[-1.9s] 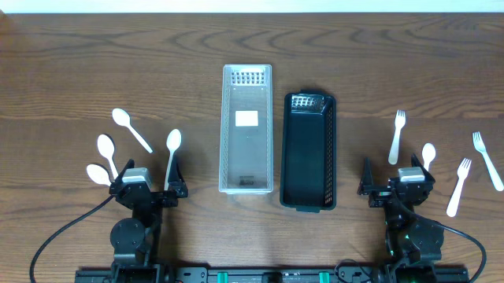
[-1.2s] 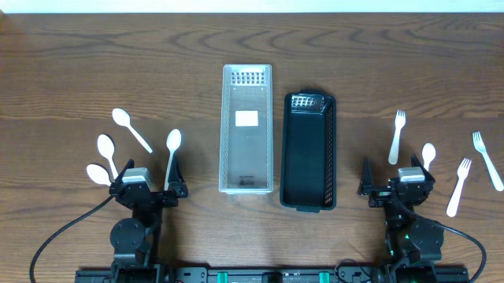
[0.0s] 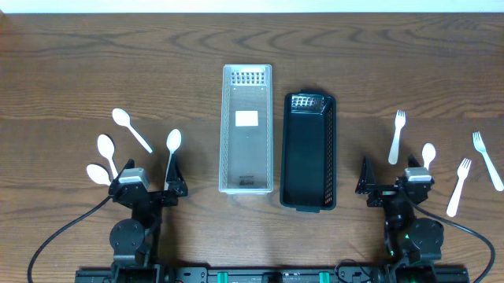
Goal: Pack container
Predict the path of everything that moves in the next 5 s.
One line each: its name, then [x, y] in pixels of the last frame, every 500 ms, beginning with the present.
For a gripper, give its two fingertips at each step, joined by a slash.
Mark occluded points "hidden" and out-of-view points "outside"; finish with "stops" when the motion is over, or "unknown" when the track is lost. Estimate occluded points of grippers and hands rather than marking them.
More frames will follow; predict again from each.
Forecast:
robot's left gripper: [133, 160]/[173, 156] [125, 135]/[168, 128] [138, 113]/[166, 107] [174, 124]/[175, 124] [194, 137]/[195, 137] [211, 140]/[212, 140] [222, 141]/[222, 141] [214, 136]/[214, 136] [167, 105]/[175, 104] [159, 100]/[168, 100] [159, 100]/[168, 100]
robot's right gripper: [367, 158]/[409, 158] [385, 141]/[429, 148] [383, 130]/[383, 130] [364, 163]/[364, 163] [341, 167]/[341, 167] [327, 163]/[327, 163] [326, 161]/[326, 161] [339, 153]/[339, 153] [334, 151]/[334, 151] [312, 201]/[312, 201] [300, 217]/[300, 217]

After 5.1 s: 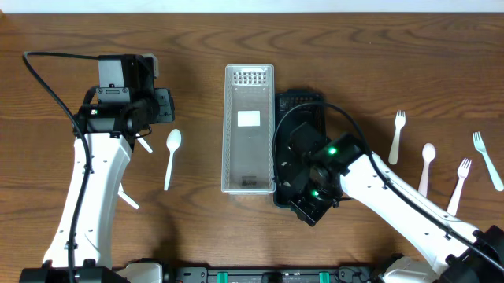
black plastic basket: [301, 150] [301, 150] [301, 150] [301, 145] [301, 138] stops
robot's left gripper: [159, 100]/[168, 100] [159, 100]/[168, 100] [159, 100]/[168, 100] [159, 100]/[168, 100] [159, 100]/[168, 100] [159, 100]/[168, 100] [159, 101]/[168, 100] [144, 98]/[159, 95] [135, 104]/[151, 100] [136, 107]/[152, 103] [136, 109]/[152, 105]
robot's right gripper: [300, 218]/[300, 218] [302, 218]/[302, 217] [305, 218]/[306, 217] [302, 213]/[303, 212] [304, 207]/[305, 206] [297, 211]/[299, 209] [309, 107]/[351, 95] [391, 98]/[431, 108] [386, 114]/[421, 122] [382, 114]/[416, 122] [382, 115]/[416, 123]

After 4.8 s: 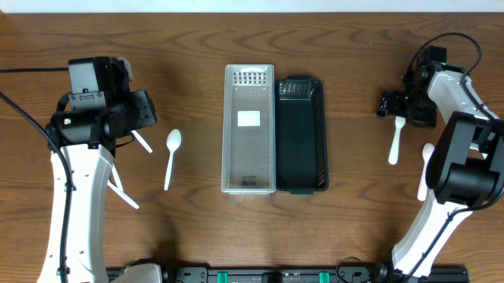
white plastic fork: [397, 137] [397, 137] [395, 140] [370, 129] [317, 125] [292, 147] [287, 150] stops
robot's right gripper: [382, 116]/[415, 125] [391, 117]/[407, 121] [395, 118]/[402, 120] [383, 102]/[391, 103] [300, 99]/[308, 98] [282, 120]/[306, 120] [414, 81]/[453, 99] [426, 135]/[462, 153] [410, 145]/[444, 158] [413, 149]/[440, 158] [420, 151]/[434, 156]

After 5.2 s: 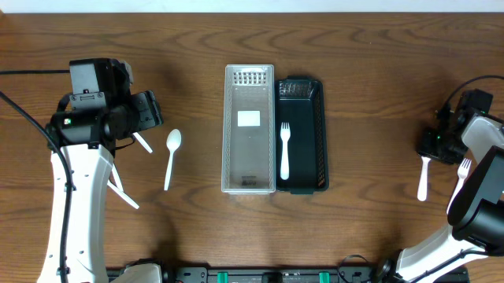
white wide-handled spoon: [424, 171] [413, 164] [338, 111] [296, 147] stops
white plastic fork: [459, 187] [459, 187] hidden [459, 187] [459, 187] [459, 187] [459, 187] [459, 187] [455, 186] [419, 155] [375, 117]
robot's right gripper: [420, 151]/[433, 156] [411, 144]/[421, 148] [332, 87]/[344, 87] [293, 122]/[309, 124] [385, 95]/[410, 108] [467, 151]/[494, 179] [444, 170]/[472, 192] [448, 173]/[466, 185] [453, 177]/[460, 182] [448, 178]/[451, 180] [399, 98]/[402, 98]

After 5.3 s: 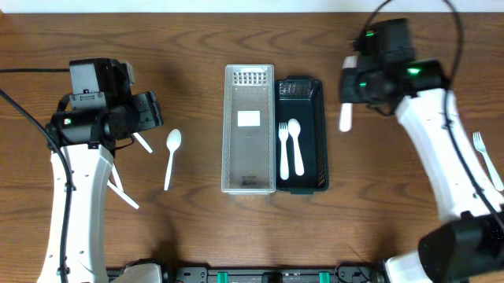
white plastic fork: [348, 94] [302, 130] [311, 138] stops
pale mint plastic fork: [487, 160] [487, 160] hidden hidden [487, 160] [486, 160] [481, 160] [476, 156] [461, 133] [398, 72] [322, 107]
robot's right gripper: [342, 88]/[345, 88] [300, 122]/[303, 121] [357, 75]/[392, 78] [485, 108]/outside [471, 144]/outside [474, 156]/[494, 162] [477, 156]/[485, 159] [477, 155]/[478, 156] [472, 133]/[474, 134] [393, 63]/[395, 63] [317, 102]/[319, 102]

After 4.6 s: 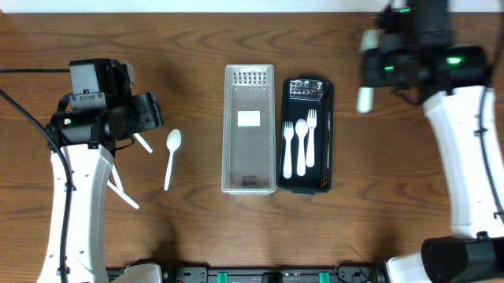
pale mint plastic fork: [368, 71] [311, 116] [298, 130] stops
white thin-handled spoon: [172, 157] [172, 157] [172, 157] [172, 157] [172, 157] [172, 157] [172, 158] [173, 159] [204, 132] [234, 106] [254, 127]
robot's left gripper: [131, 114]/[159, 107] [131, 115]/[159, 108] [126, 118]/[164, 110] [130, 121]/[170, 122] [147, 145]/[181, 145] [159, 152]/[192, 156] [163, 157]/[186, 159] [175, 159]/[176, 159] [177, 137]/[178, 137] [233, 104]/[234, 104] [252, 123]/[258, 124]
robot's right gripper: [366, 66]/[368, 66] [310, 110]/[312, 110] [295, 112]/[313, 110] [373, 60]/[416, 63] [389, 66]/[431, 70] [389, 65]/[431, 69] [389, 68]/[431, 72] [389, 70]/[431, 74] [390, 67]/[432, 71] stops

